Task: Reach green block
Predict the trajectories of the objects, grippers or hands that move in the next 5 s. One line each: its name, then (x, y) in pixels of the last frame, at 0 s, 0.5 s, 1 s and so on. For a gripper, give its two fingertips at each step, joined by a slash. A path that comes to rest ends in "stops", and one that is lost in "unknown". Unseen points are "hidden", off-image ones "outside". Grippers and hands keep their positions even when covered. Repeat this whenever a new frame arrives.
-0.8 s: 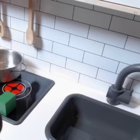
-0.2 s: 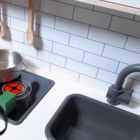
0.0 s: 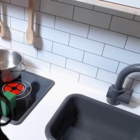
black robot gripper: outside (2, 139)/(0, 139) (6, 129)/(0, 121) (8, 112)/(0, 104) (7, 100)/(0, 93) (4, 96)/(0, 89) (5, 98)/(0, 90) (7, 99)/(0, 92) (9, 101)/(0, 93) (10, 102)/(0, 95) (11, 104)/(0, 96)

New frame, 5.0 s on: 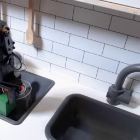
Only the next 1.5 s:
black robot gripper: (11, 104)/(0, 96) (14, 106)/(0, 98) (16, 111)/(0, 103) (16, 113)/(0, 105)

